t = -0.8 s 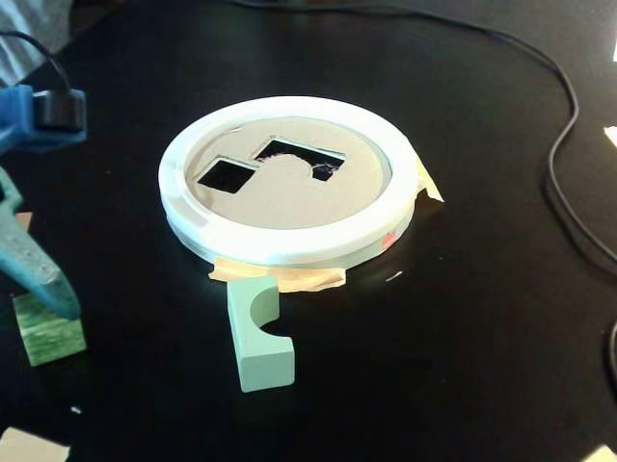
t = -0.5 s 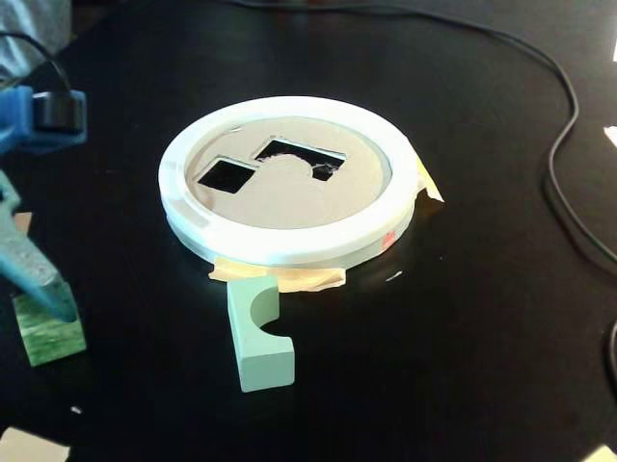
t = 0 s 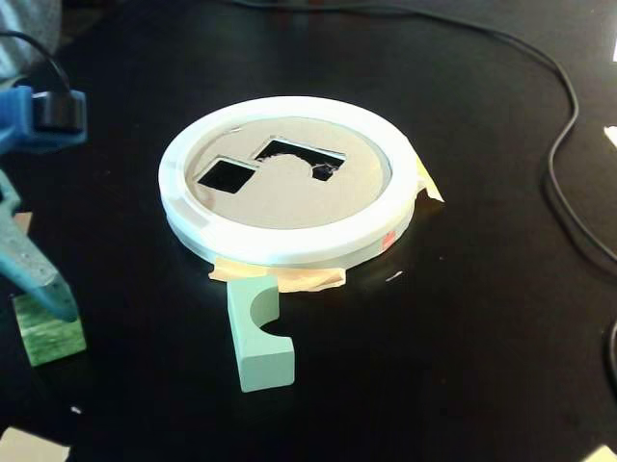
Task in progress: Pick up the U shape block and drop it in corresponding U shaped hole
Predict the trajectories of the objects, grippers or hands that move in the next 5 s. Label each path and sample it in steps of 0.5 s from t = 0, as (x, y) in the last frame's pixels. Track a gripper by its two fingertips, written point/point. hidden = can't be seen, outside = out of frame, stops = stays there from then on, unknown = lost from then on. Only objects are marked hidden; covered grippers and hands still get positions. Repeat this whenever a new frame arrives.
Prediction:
light green U-shaped block: (258, 334) (258, 334) (258, 334) (258, 334) (258, 334) (258, 334) (258, 334) (230, 336) (142, 273) (149, 122) (252, 51)
gripper: (31, 302)/outside (32, 302)/outside (41, 247)/outside (164, 191)/(66, 246) (256, 269)/(117, 288) (242, 301)/(102, 305) (245, 316)/(208, 317) (242, 319)/(240, 319) (173, 289)/(172, 288) (167, 126)/(167, 125) (263, 53)/(264, 52)

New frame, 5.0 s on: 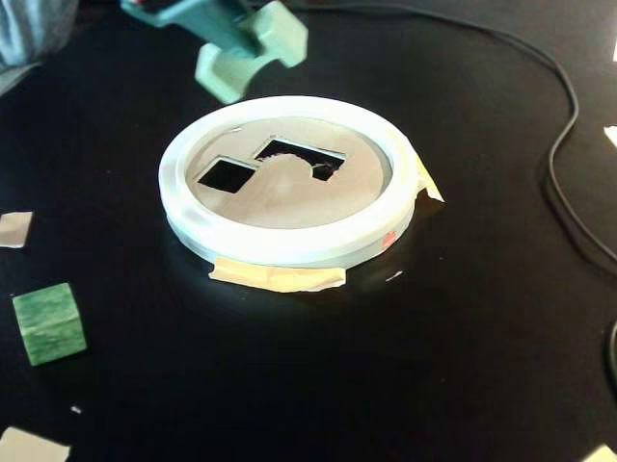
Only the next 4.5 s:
light green U-shaped block: (252, 51) (298, 90) (291, 114) (286, 128) (291, 138) (299, 153) stops
gripper: (263, 53)/(264, 52) (300, 89)/(301, 88) (293, 118)/(293, 116) (283, 130)/(283, 129) (287, 125)/(287, 124) (286, 119)/(280, 43) (304, 63)/(248, 26) (226, 163)/(132, 169) (31, 222)/(10, 249) (30, 261)/(16, 285)

